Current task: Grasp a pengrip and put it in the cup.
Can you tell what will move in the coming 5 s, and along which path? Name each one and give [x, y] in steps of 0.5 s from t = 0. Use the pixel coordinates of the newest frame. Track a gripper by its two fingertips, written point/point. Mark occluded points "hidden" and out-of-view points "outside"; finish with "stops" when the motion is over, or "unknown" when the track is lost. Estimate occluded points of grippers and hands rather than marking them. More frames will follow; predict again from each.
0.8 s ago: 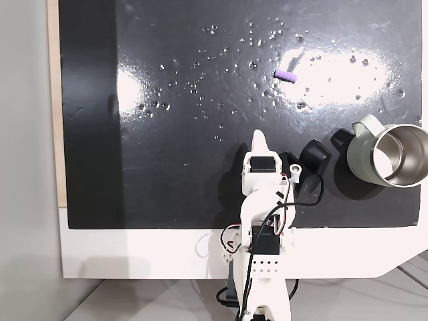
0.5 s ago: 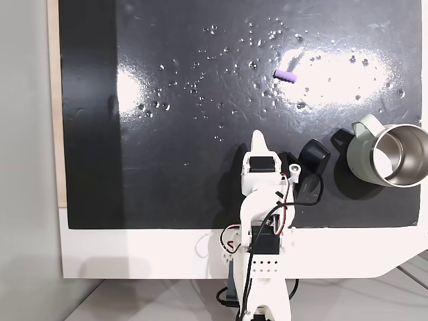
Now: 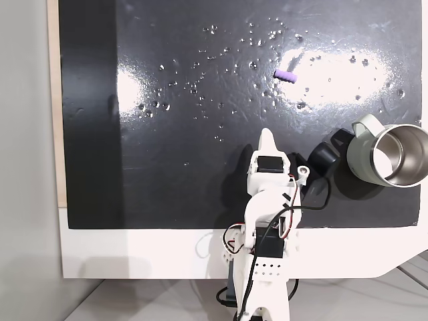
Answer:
purple pen grip: [285, 76] hidden hidden hidden hidden hidden hidden [304, 98] [330, 117] [375, 149] [399, 162]
gripper: [269, 134]/[269, 134] [273, 105]/[277, 94] [279, 91]/[292, 71] [276, 88]/[290, 70] [274, 88]/[287, 71] [275, 89]/[281, 81] [285, 85]/[285, 85] [289, 90]/[290, 89] [333, 127]/[333, 127] [377, 154]/[378, 154] [398, 168]/[399, 167]

